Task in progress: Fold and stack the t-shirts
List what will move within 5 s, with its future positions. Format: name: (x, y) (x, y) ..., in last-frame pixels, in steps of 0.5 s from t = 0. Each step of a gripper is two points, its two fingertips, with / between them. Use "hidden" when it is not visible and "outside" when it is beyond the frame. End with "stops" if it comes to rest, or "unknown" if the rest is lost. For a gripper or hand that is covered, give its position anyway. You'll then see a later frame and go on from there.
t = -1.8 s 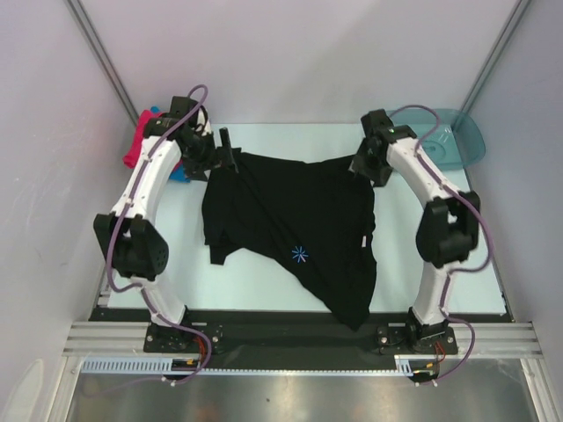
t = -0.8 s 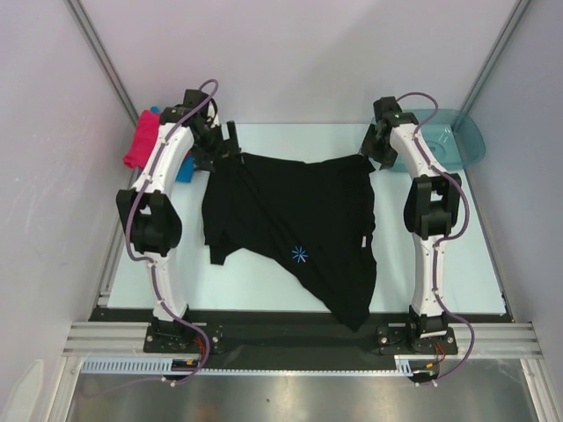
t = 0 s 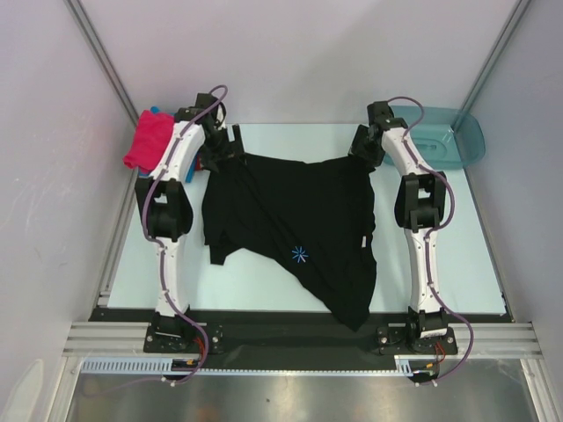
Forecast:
robot's left gripper: (219, 171)/(244, 163) (224, 187)/(248, 178) (230, 183)/(255, 170) (213, 229)/(243, 218) (209, 266)/(238, 255) (200, 272)/(225, 261) (212, 257)/(232, 249) (210, 263)/(232, 253) (219, 257)/(225, 253) (216, 257)/(216, 257) (213, 255)/(213, 255)
robot's right gripper: (352, 159)/(367, 166) (350, 160)/(366, 166) (351, 156)/(367, 162) (355, 135)/(371, 140) (352, 137)/(366, 144) (350, 142)/(364, 148) (348, 142)/(362, 148) (347, 142)/(361, 148) (346, 143)/(360, 149) stops

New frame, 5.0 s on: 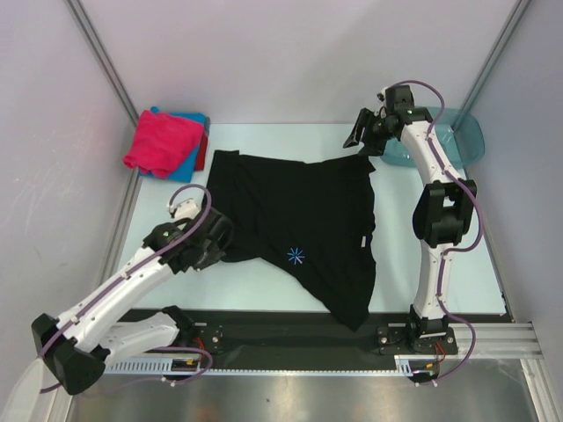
black t-shirt with blue star: (298, 225) (296, 228) (294, 233) (290, 236) stops
robot's left gripper: (212, 257)/(212, 257) (205, 242)/(205, 242) (213, 277)/(223, 272) (208, 254)/(235, 245) (214, 201)/(242, 191) (221, 185)/(247, 177) (211, 184)/(235, 176) (207, 181)/(229, 172) (215, 175)/(236, 165) (218, 177)/(235, 169) (218, 173)/(229, 167)
robot's right gripper: (345, 147)/(358, 153) (344, 148)/(357, 155) (343, 149)/(356, 156) (347, 155)/(360, 162) (356, 156)/(369, 163) (353, 157)/(366, 162) (348, 157)/(360, 161) (354, 154)/(368, 156) (357, 154)/(370, 155) (356, 154)/(368, 156) (353, 157)/(365, 159)

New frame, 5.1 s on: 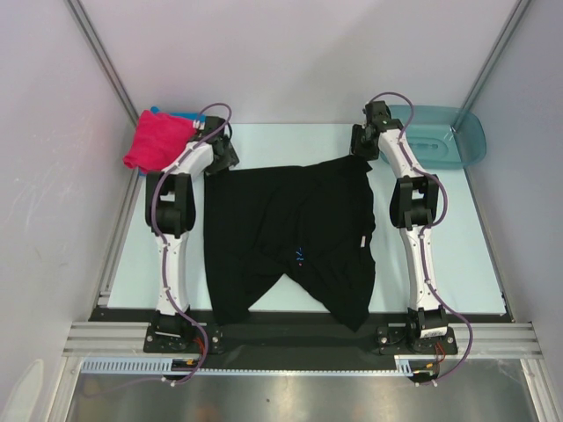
robot's left gripper: (216, 173)/(232, 165) (220, 172)/(230, 168) (225, 171)/(225, 171) (224, 172)/(224, 172) (214, 143)/(214, 143) (211, 139)/(211, 139) (231, 161)/(239, 158) (237, 172)/(247, 168) (224, 157)/(234, 155) (226, 162)/(236, 160) (227, 166)/(237, 164)
robot's right gripper: (352, 158)/(364, 160) (351, 159)/(363, 161) (351, 159)/(363, 161) (362, 161)/(362, 161) (363, 149)/(363, 149) (364, 145)/(364, 145) (363, 145)/(363, 145) (362, 147)/(362, 147) stops

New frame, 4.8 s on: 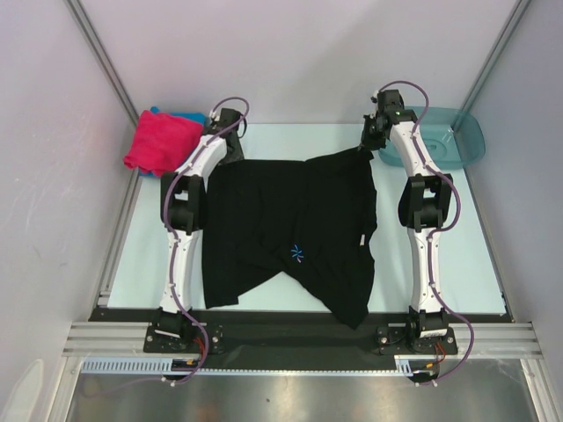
black t-shirt with blue star: (291, 229) (291, 229) (291, 229) (291, 229) (291, 229) (289, 224) (288, 221) (287, 223) (290, 233) (295, 245) (296, 247)
robot's left gripper: (226, 164)/(236, 161) (227, 167)/(237, 165) (231, 167)/(232, 166) (232, 166)/(232, 166) (230, 163)/(230, 163) (218, 130)/(219, 130) (211, 128)/(211, 128) (205, 146)/(205, 146) (194, 177)/(194, 177) (189, 233)/(198, 230) (195, 211)/(216, 203)
robot's right gripper: (361, 150)/(361, 150) (361, 150)/(361, 150) (362, 150)/(362, 150) (361, 150)/(361, 150) (360, 151)/(360, 151) (356, 154)/(356, 154) (363, 147)/(363, 147) (363, 163)/(363, 163) (367, 196)/(367, 196) (371, 219)/(374, 219) (378, 185)/(392, 188)

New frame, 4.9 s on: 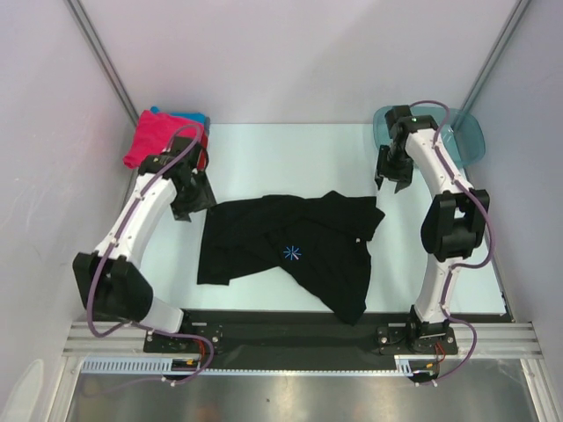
robot's left gripper: (190, 219)/(210, 211) (218, 202)/(239, 194) (223, 206)/(244, 198) (232, 212)/(253, 205) (236, 217)/(258, 209) (217, 236)/(243, 236) (195, 243)/(221, 242) (208, 242)/(226, 242) (206, 254)/(225, 254) (212, 250)/(223, 250) (217, 248)/(217, 248)
robot's right gripper: (380, 189)/(395, 191) (366, 197)/(379, 200) (364, 196)/(377, 199) (355, 197)/(368, 201) (353, 201)/(366, 205) (349, 198)/(363, 201) stops

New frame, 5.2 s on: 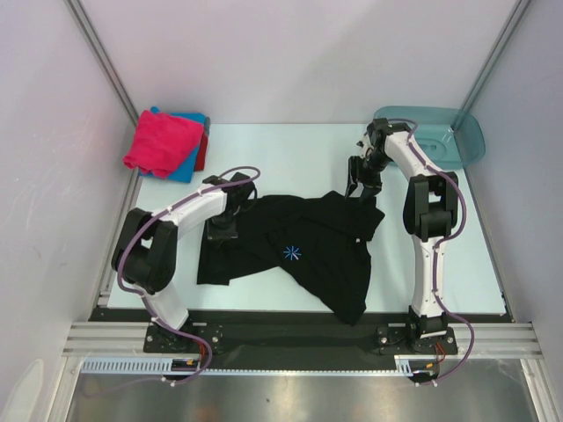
black t-shirt with blue star: (296, 247) (296, 247) (296, 247) (296, 247) (296, 247) (296, 247) (296, 247) (296, 245) (299, 232) (308, 213) (319, 214)
robot's left gripper: (216, 245)/(216, 245) (217, 239)/(217, 239) (217, 238)/(217, 238) (217, 237)/(217, 237) (218, 237)/(218, 237) (218, 237)/(218, 237) (218, 237)/(218, 237) (218, 234)/(218, 234) (206, 196)/(206, 196) (175, 175)/(175, 175) (156, 181)/(156, 181)
robot's right gripper: (346, 198)/(359, 201) (343, 203)/(355, 206) (350, 206)/(350, 206) (369, 197)/(385, 200) (382, 216)/(395, 222) (373, 211)/(383, 218) (373, 208)/(375, 210) (378, 199)/(378, 199) (399, 148)/(399, 148) (439, 97)/(439, 97) (505, 107)/(505, 107)

